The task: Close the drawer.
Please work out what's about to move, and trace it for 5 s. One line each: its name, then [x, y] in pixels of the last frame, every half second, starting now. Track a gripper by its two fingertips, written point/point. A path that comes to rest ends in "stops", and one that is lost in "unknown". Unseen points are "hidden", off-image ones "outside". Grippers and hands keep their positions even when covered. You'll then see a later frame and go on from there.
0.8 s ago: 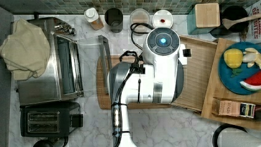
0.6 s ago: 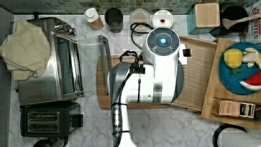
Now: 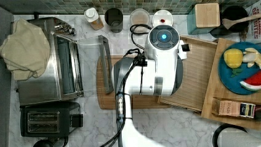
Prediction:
wooden drawer: [190, 73] [190, 73] [190, 73] [190, 73] [192, 73] [194, 74] [195, 74] [205, 76] [221, 79] [233, 82] [233, 82]
gripper: [158, 68]/[155, 66] [156, 61]/[153, 59] [156, 60]/[153, 59] [156, 56]/[153, 55] [155, 60]/[152, 58] [158, 63]/[155, 62] [161, 63]/[158, 63] [170, 66]/[167, 66] [195, 71]/[192, 70] [202, 72]/[198, 72] [202, 72]/[198, 72]

